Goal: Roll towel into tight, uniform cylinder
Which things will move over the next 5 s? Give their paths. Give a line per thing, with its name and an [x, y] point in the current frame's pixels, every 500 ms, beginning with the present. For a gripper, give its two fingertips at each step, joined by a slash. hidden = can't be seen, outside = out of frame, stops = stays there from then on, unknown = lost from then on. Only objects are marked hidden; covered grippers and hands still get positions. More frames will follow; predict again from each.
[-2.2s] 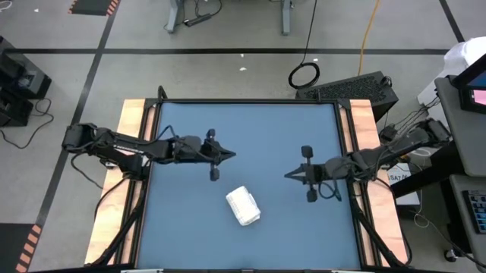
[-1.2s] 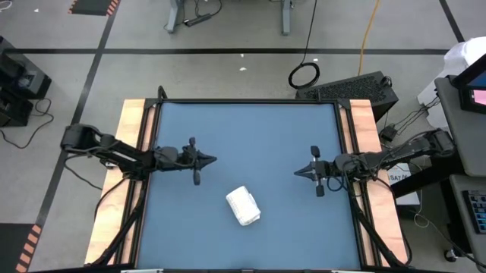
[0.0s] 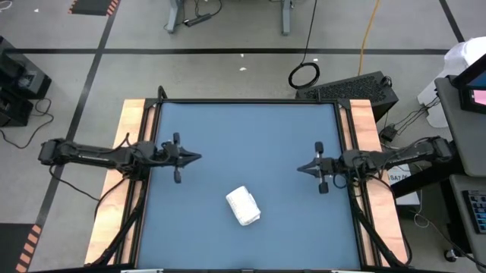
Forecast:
robot's left gripper: [202, 156]/[202, 156] [196, 156]/[196, 157] [195, 156]/[195, 157] [193, 159]/[193, 159] [191, 160]/[191, 160] [190, 158]/[190, 158] [191, 157]/[191, 158] [191, 158]/[191, 158] stops
robot's right gripper: [297, 169]/[297, 169] [299, 166]/[299, 166] [299, 166]/[299, 166] [302, 161]/[302, 161] stops

